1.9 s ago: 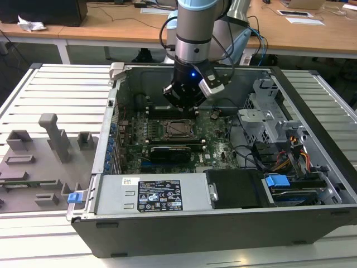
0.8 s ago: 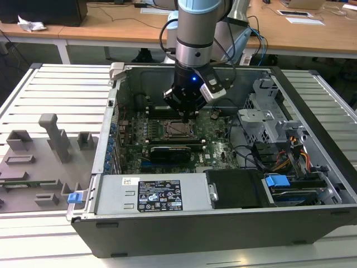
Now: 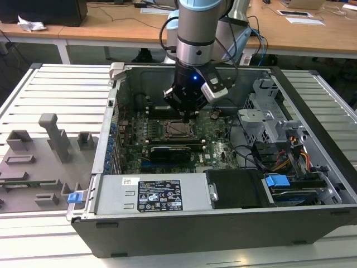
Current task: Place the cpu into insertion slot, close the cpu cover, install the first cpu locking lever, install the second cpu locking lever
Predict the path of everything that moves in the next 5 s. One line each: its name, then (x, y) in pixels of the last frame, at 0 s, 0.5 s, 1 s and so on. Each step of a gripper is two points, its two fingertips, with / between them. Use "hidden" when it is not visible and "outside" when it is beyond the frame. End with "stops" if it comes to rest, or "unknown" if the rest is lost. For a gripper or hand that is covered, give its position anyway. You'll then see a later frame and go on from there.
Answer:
gripper: (186, 121)/(186, 122) (187, 126)/(186, 126) (186, 129)/(186, 129) (186, 130)/(186, 130) (186, 131)/(186, 131) (185, 133)/(185, 133) (182, 133)/(182, 133) (178, 133)/(177, 133) (177, 134)/(177, 134) (174, 133)/(174, 133) (172, 134)/(172, 134)

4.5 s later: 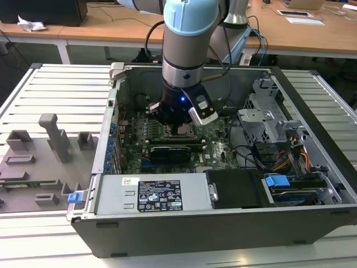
gripper: (174, 133)/(174, 133) (172, 134)/(172, 134) (171, 136)/(171, 136) (170, 135)/(170, 135) (169, 136)/(168, 136) (166, 137)/(166, 137) (165, 139)/(165, 139) stops

